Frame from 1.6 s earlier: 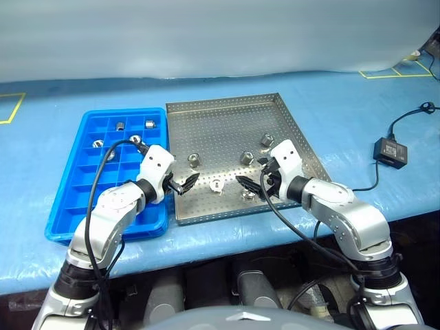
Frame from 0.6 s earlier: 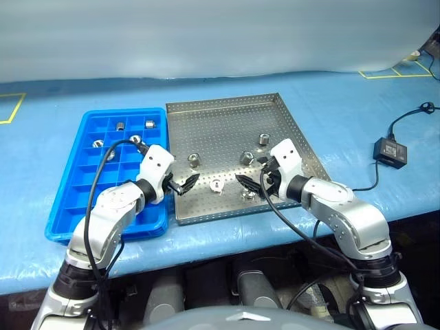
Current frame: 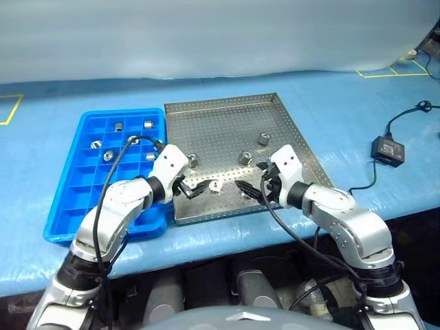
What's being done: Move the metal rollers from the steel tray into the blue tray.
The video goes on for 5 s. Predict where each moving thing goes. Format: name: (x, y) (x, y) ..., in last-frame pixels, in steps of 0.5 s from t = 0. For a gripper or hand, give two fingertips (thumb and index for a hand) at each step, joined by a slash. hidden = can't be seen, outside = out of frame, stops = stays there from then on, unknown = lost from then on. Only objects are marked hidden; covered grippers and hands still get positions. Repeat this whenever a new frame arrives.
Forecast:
metal roller: (215, 186) (207, 185) (199, 185) (198, 180) (199, 171) (164, 159) (107, 153) hidden hidden (82, 178) (79, 179)
metal roller: (192, 160) (183, 162) (174, 163) hidden hidden hidden (208, 159) (205, 159) (197, 161) (188, 163) (189, 156)
metal roller: (246, 192) (239, 190) (232, 188) (232, 187) (234, 188) (243, 192) (261, 196) (259, 195) (253, 192) (246, 189) (244, 189)
metal roller: (245, 158) (236, 157) (227, 156) (226, 155) (228, 155) (236, 157) hidden hidden hidden (241, 157) (240, 157)
metal roller: hidden hidden (251, 157) (252, 158) (254, 159) (268, 162) (289, 168) (287, 168) (277, 165) (267, 162) (265, 161)
left gripper: (212, 180)/(192, 159) (211, 184)/(193, 167) (210, 188)/(195, 174) (210, 185)/(195, 173) (211, 174)/(196, 165) (174, 161)/(160, 155) (116, 153)/(99, 152) (125, 159)/(101, 155) (164, 162)/(143, 154) (203, 165)/(184, 153) (202, 159)/(185, 151)
right gripper: (234, 181)/(256, 164) (237, 182)/(260, 166) (240, 183)/(263, 167) (238, 181)/(262, 166) (236, 183)/(259, 167) (228, 182)/(247, 162) (221, 182)/(238, 162) (223, 182)/(242, 162) (225, 183)/(245, 165) (228, 185)/(249, 167) (227, 186)/(247, 169)
human hand: outside outside (355, 210)/(349, 204) (349, 206)/(342, 199) (349, 205)/(340, 197) (364, 213)/(357, 205) (377, 240)/(380, 232) (376, 239)/(377, 231) (367, 230)/(367, 221) (358, 221)/(357, 212) (356, 220)/(354, 210)

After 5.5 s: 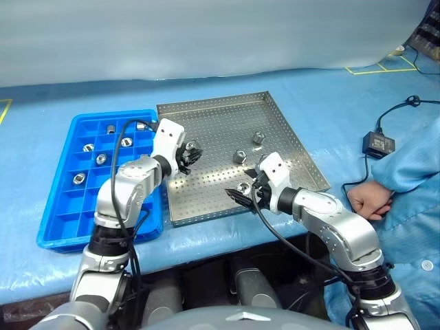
metal roller: (79, 179) (93, 171) (109, 162) (104, 164) (86, 173) (42, 206) (31, 215) stops
metal roller: (192, 147) (142, 169) (91, 199) hidden (71, 223) (35, 262) (26, 273) stops
metal roller: (244, 188) hidden hidden hidden (250, 190) (220, 188) (213, 186) (213, 185) (214, 183) hidden (241, 153)
metal roller: (239, 157) (251, 159) (265, 162) (261, 161) (246, 158) hidden hidden hidden hidden (206, 154) (206, 154)
metal roller: (265, 161) hidden (291, 171) (288, 169) (272, 164) (237, 156) (229, 155) stops
left gripper: (202, 150)/(186, 144) (154, 171)/(136, 166) (103, 200)/(85, 197) (132, 183)/(101, 178) (234, 160)/(214, 146) (237, 175)/(220, 160) (233, 184)/(218, 169) (227, 190)/(213, 176) (223, 187)/(212, 177) (222, 185)/(211, 175) (221, 183)/(211, 172)
right gripper: (225, 189)/(244, 171) (217, 192)/(234, 172) (208, 197)/(223, 175) (216, 194)/(233, 174) (239, 190)/(262, 177) (250, 188)/(275, 178) (251, 186)/(276, 176) (249, 183)/(275, 173) (248, 182)/(274, 172) stops
human hand: (355, 219)/(353, 210) (366, 231)/(366, 221) (378, 246)/(381, 236) (375, 241)/(376, 231) (366, 222)/(362, 214) (230, 157)/(219, 157) (230, 155)/(211, 154) (253, 169)/(240, 171) (255, 166)/(248, 168) (255, 174)/(238, 169) (247, 159)/(230, 158)

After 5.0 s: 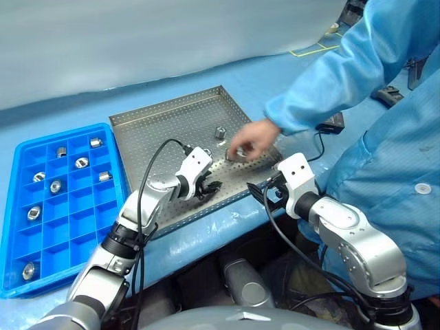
metal roller: (34, 213) (37, 210) (43, 205) (45, 204) (45, 204) hidden hidden hidden (98, 168) (95, 169) (90, 172)
metal roller: (29, 271) (31, 267) (36, 262) (37, 260) (38, 259) hidden hidden hidden (78, 215) (76, 217) (72, 221)
metal roller: (241, 153) hidden hidden (183, 174) (171, 174) (148, 172) (126, 170) (118, 172) hidden hidden hidden
metal roller: (206, 154) (208, 155) (212, 155) (213, 155) (214, 155) hidden hidden (257, 159) hidden hidden hidden
metal roller: (231, 155) (233, 155) (237, 155) (239, 155) (244, 157) (259, 160) (273, 164) (283, 167) (281, 166) hidden hidden
left gripper: (221, 183)/(211, 172) (213, 165)/(199, 153) (204, 160)/(189, 153) (194, 169)/(178, 165) (183, 170)/(167, 168) (161, 168)/(144, 167) (139, 165)/(120, 165) (128, 169)/(106, 169) (154, 163)/(127, 159) (185, 162)/(160, 153) (206, 170)/(184, 157)
right gripper: (247, 183)/(272, 171) (244, 181)/(268, 169) (241, 184)/(266, 170) (240, 185)/(265, 171) (234, 187)/(257, 171) (218, 191)/(238, 172) (202, 195)/(220, 172) (200, 194)/(217, 171) (205, 183)/(224, 164) (214, 170)/(232, 153) (225, 158)/(238, 144)
human hand: (247, 159)/(230, 158) (189, 153)/(175, 154) (290, 141)/(278, 133) (335, 169)/(332, 163) (343, 175)/(339, 168) (361, 189)/(357, 182) (380, 203)/(375, 196) (391, 213)/(385, 205) (390, 212)/(384, 204) (350, 190)/(340, 183) (284, 153)/(268, 149)

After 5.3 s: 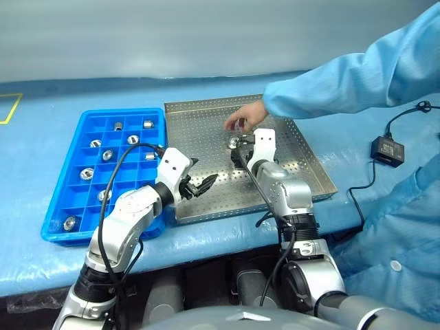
metal roller: (87, 174) (85, 175) (83, 176) (82, 177) (67, 186) (90, 172) (93, 171) (104, 165) (114, 159) (115, 159) (118, 158)
metal roller: (70, 223) (68, 225) (67, 226) (66, 227) (53, 240) hidden hidden hidden (93, 204) (93, 203) (96, 201)
metal roller: (104, 196) (103, 197) (101, 198) (100, 199) hidden hidden hidden hidden hidden hidden (131, 181)
metal roller: (234, 142) (204, 162) (195, 171) (197, 172) (188, 173) (204, 174) (207, 171) (180, 163) (159, 159) stops
metal roller: hidden hidden (274, 167) (273, 164) (261, 160) (278, 165) (280, 166) (290, 171) (300, 175) (301, 176) (304, 178)
left gripper: (218, 175)/(198, 159) (212, 175)/(192, 160) (208, 168)/(188, 155) (203, 165)/(183, 155) (186, 144)/(164, 136) (172, 163)/(148, 151) (173, 165)/(150, 153) (168, 179)/(143, 169) (162, 192)/(137, 182) (163, 194)/(139, 184) (165, 196)/(141, 186)
right gripper: (232, 151)/(242, 138) (230, 155)/(243, 141) (211, 169)/(233, 157) (201, 186)/(222, 167) (201, 178)/(223, 166) (184, 175)/(202, 160) (197, 172)/(209, 162) (170, 167)/(185, 155) (151, 164)/(166, 153) stops
human hand: (245, 131)/(225, 129) (214, 163)/(196, 156) (302, 139)/(284, 136) (364, 184)/(355, 177) (360, 188)/(354, 181) (382, 205)/(375, 197) (385, 208)/(378, 199) (396, 219)/(390, 210) (407, 230)/(401, 221) (409, 232)/(402, 223) (414, 235)/(408, 227)

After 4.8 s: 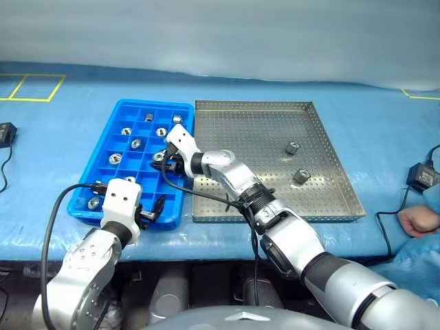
metal roller: (115, 159) (121, 157) (121, 157) (96, 170) (80, 178) (76, 180) (79, 179) (83, 176) (105, 164) (114, 159) (115, 159)
metal roller: (93, 203) (99, 199) (99, 200) (77, 217) (64, 228) (61, 232) (62, 229) (64, 228) hidden (92, 204) (93, 203)
metal roller: (129, 182) (134, 180) (133, 180) (112, 192) (98, 200) (95, 202) (97, 201) (101, 198) hidden hidden hidden
metal roller: (159, 158) (159, 158) (159, 160) (137, 168) (160, 173) (199, 173) (199, 173) (199, 173) hidden hidden hidden
metal roller: (302, 177) (307, 179) (308, 179) hidden hidden (266, 161) (245, 150) (219, 141) (163, 158) (150, 161) (162, 159)
left gripper: (164, 195)/(140, 186) (166, 196)/(142, 187) (183, 182)/(159, 173) (209, 171)/(187, 158) (219, 171)/(197, 158) (218, 177)/(198, 162) (207, 175)/(187, 162) (193, 173)/(172, 161) (163, 182)/(140, 171) (162, 188)/(138, 179) (171, 188)/(147, 179)
right gripper: (150, 164)/(166, 153) (149, 160)/(163, 145) (182, 160)/(198, 145) (231, 161)/(246, 144) (252, 162)/(267, 148) (256, 161)/(271, 153) (235, 152)/(251, 144) (209, 145)/(226, 137) (153, 165)/(171, 153) (142, 168)/(158, 155) (149, 165)/(165, 151)
human hand: (410, 234)/(403, 224) (386, 172)/(378, 172) (268, 95)/(259, 96) (160, 139)/(147, 139) (163, 164)/(150, 161) (198, 148)/(193, 147) (289, 180)/(288, 172) (376, 212)/(380, 197) (396, 232)/(401, 216) (404, 241)/(410, 225) (405, 242)/(411, 227)

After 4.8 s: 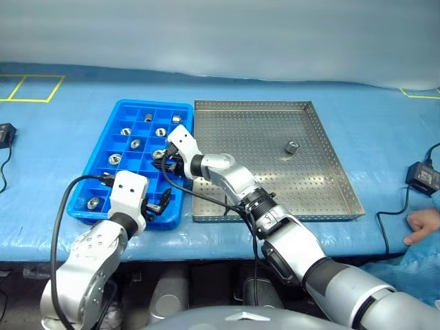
metal roller: (115, 159) (115, 159) (115, 159) (103, 166) (82, 177) (77, 180) (79, 178) (88, 173) (99, 167) (96, 169) (90, 172)
metal roller: (93, 203) (93, 203) (93, 203) (83, 212) (64, 227) (60, 231) (63, 229) (65, 227) hidden hidden (72, 220)
metal roller: hidden hidden hidden (117, 190) (99, 201) (95, 204) (96, 204) hidden hidden hidden (107, 196)
metal roller: hidden hidden hidden (216, 174) (200, 173) (197, 174) (187, 169) (160, 164) (140, 166) hidden (129, 171)
metal roller: (159, 156) (165, 162) hidden (171, 168) hidden (138, 178) (139, 178) hidden (156, 171) (155, 172) hidden
left gripper: (170, 188)/(146, 179) (172, 188)/(148, 178) (184, 179)/(161, 169) (207, 167)/(184, 156) (216, 171)/(198, 161) (211, 176)/(195, 169) (199, 170)/(183, 164) (172, 162)/(154, 159) (151, 164)/(133, 161) (167, 157)/(141, 152) (211, 160)/(187, 147)
right gripper: (151, 163)/(166, 151) (146, 168)/(163, 151) (169, 154)/(187, 137) (213, 155)/(234, 143) (228, 164)/(247, 159) (227, 169)/(247, 162) (219, 181)/(240, 169) (213, 187)/(233, 171) (211, 187)/(230, 170) (217, 174)/(238, 159) (229, 142)/(247, 131)
human hand: (405, 242)/(411, 226) (406, 243)/(411, 227) (405, 242)/(411, 226) (394, 230)/(399, 214) (375, 211)/(378, 195) (370, 206)/(373, 191) (372, 209)/(375, 193) (379, 215)/(383, 200) (388, 224)/(393, 208) (387, 219)/(389, 204) (391, 208)/(382, 194)

